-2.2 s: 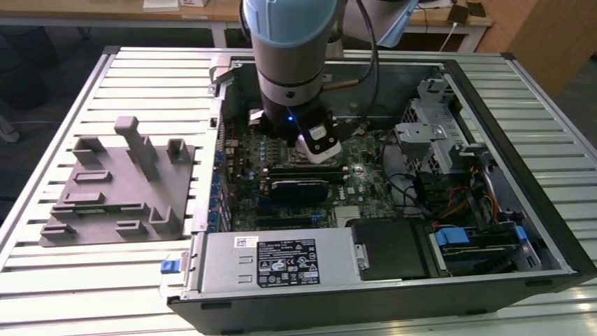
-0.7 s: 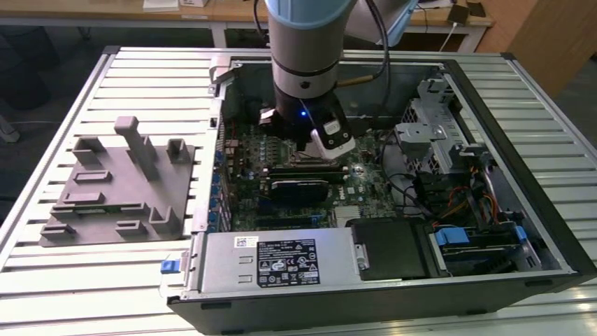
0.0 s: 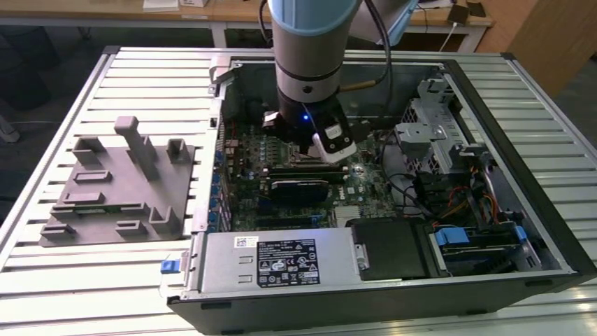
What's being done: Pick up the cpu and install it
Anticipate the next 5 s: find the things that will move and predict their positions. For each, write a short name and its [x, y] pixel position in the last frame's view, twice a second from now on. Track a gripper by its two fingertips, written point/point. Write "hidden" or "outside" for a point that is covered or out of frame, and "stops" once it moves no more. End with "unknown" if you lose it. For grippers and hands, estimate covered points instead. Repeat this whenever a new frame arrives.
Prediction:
gripper: [305, 153]/[305, 153] [305, 156]/[305, 156] [303, 159]/[303, 159] [298, 162]/[298, 161] [295, 163]/[295, 163] stops

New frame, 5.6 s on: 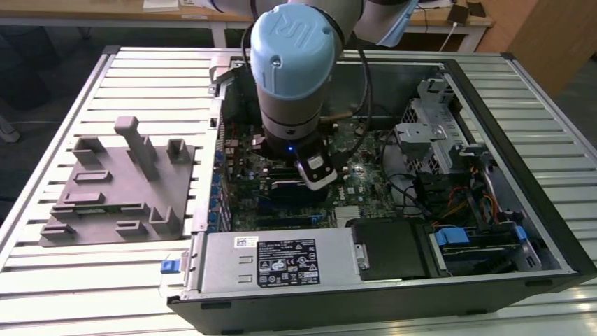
gripper: [291, 165]/[291, 165] [291, 165]/[291, 165] [291, 165]/[291, 165] [291, 164]/[291, 164] [291, 165]/[291, 165] [290, 165]/[290, 165] [290, 165]/[289, 165] [290, 163]/[289, 163] [290, 158]/[290, 158] [290, 152]/[290, 152] [290, 150]/[290, 150]

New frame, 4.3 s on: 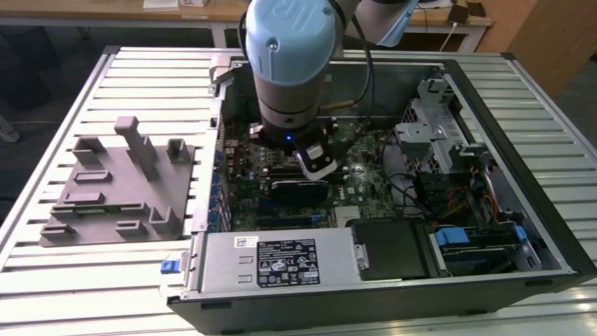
gripper: [290, 154]/[290, 154] [290, 150]/[290, 150] [291, 151]/[290, 151] [291, 157]/[291, 157] [293, 155]/[293, 155] [296, 151]/[296, 151] [302, 148]/[302, 148] [305, 147]/[305, 147] [311, 146]/[311, 146] stops

